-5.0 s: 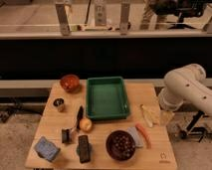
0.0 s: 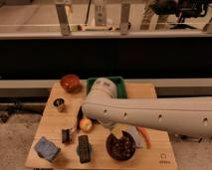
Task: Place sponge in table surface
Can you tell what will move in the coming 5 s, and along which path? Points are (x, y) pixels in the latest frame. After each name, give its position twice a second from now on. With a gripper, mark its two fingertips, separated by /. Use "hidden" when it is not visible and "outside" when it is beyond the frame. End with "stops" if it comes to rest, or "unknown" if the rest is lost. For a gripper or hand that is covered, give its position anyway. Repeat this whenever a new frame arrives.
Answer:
robot's right gripper: (121, 134)/(103, 113) (116, 135)/(98, 115) (110, 135)/(92, 117) (107, 135)/(87, 118) (103, 135)/(84, 120) (100, 135)/(80, 121) (96, 135)/(76, 121) (91, 135)/(72, 121) (89, 134)/(68, 122) (83, 128)/(58, 122) (73, 127)/(45, 126)

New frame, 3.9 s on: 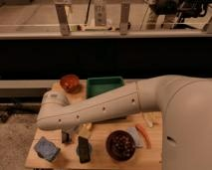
blue sponge: (47, 149) (47, 149) (47, 149) (48, 149) (48, 148) (49, 147) (49, 147) (50, 146) (50, 145) (51, 144) (52, 144)
robot's right gripper: (90, 134)/(70, 121) (84, 129)/(59, 122) (75, 127)/(48, 124) (66, 133)/(37, 139) (62, 138)/(33, 148) (57, 139)/(28, 156) (56, 139)/(28, 156) (57, 138)/(31, 153) (53, 141)/(38, 149) (47, 144)/(42, 147) (50, 142)/(44, 146)

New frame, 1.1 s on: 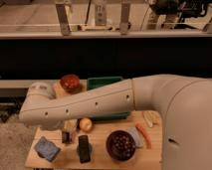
blue sponge: (47, 149) (48, 148) (48, 148) (49, 147) (49, 146) (50, 146) (51, 145) (51, 144) (52, 144) (52, 143) (53, 142)
robot's right gripper: (73, 127)/(45, 126) (65, 134)/(36, 141) (61, 138)/(32, 149) (56, 140)/(28, 156) (56, 139)/(29, 155) (57, 138)/(32, 152) (51, 142)/(40, 148) (48, 144)/(42, 147) (51, 142)/(43, 146) (51, 140)/(48, 141) (52, 135)/(50, 136)

